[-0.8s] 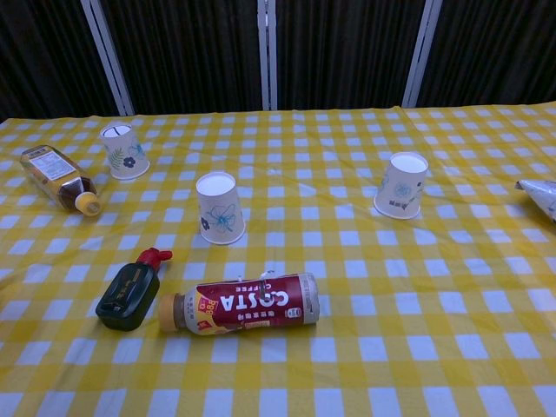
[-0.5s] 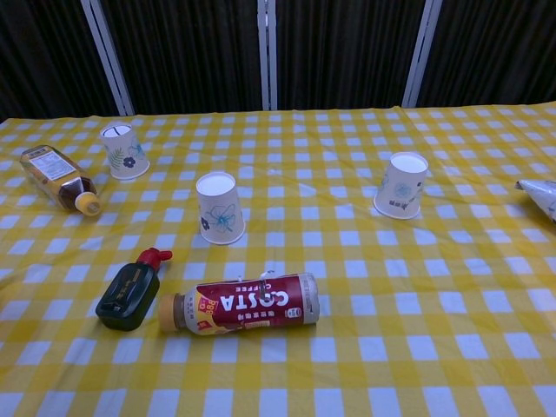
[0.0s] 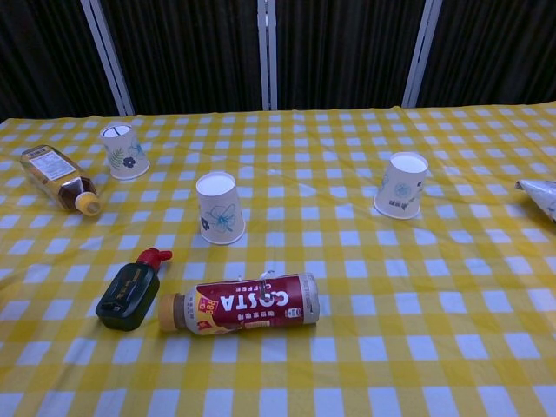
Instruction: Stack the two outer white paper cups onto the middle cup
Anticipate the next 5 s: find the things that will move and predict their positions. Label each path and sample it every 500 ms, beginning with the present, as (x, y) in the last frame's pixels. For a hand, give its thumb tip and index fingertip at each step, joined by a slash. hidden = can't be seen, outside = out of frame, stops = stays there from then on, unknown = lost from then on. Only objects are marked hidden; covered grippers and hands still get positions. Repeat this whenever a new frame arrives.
white floral paper cup with black line on base: (125, 152) (125, 152) (125, 152) (125, 152) (125, 152) (124, 154) (152, 121) (170, 108) (188, 144) (207, 165) (217, 191)
left robot hand: outside outside (65, 123)/(87, 87) (103, 141)/(120, 114) (116, 142)/(132, 117) (114, 146)/(127, 127) (137, 114)/(151, 88) (147, 99)/(176, 69) (165, 135)/(199, 108) (184, 157)/(222, 128) (148, 159)/(199, 78)

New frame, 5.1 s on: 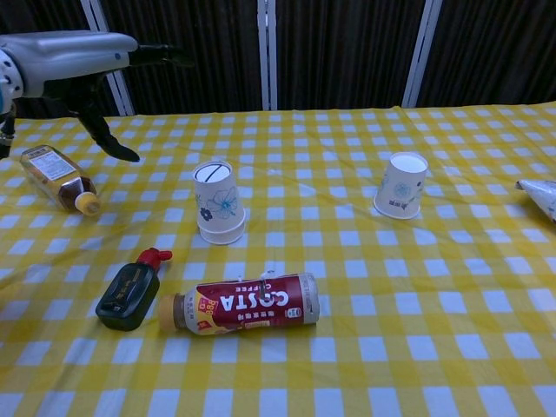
white floral paper cup with printed text: (401, 185) (401, 185) (401, 185) (401, 185) (401, 185) (403, 188) (384, 166) (311, 134) (262, 132) (235, 145) (221, 171)
right robot hand: outside outside (505, 143)/(476, 92) (433, 168)/(404, 126) (425, 179)/(397, 138) (422, 185)/(403, 151) (401, 164)/(386, 131) (334, 132)/(321, 90) (283, 130)/(271, 88) (253, 143)/(242, 102) (242, 148)/(218, 87)

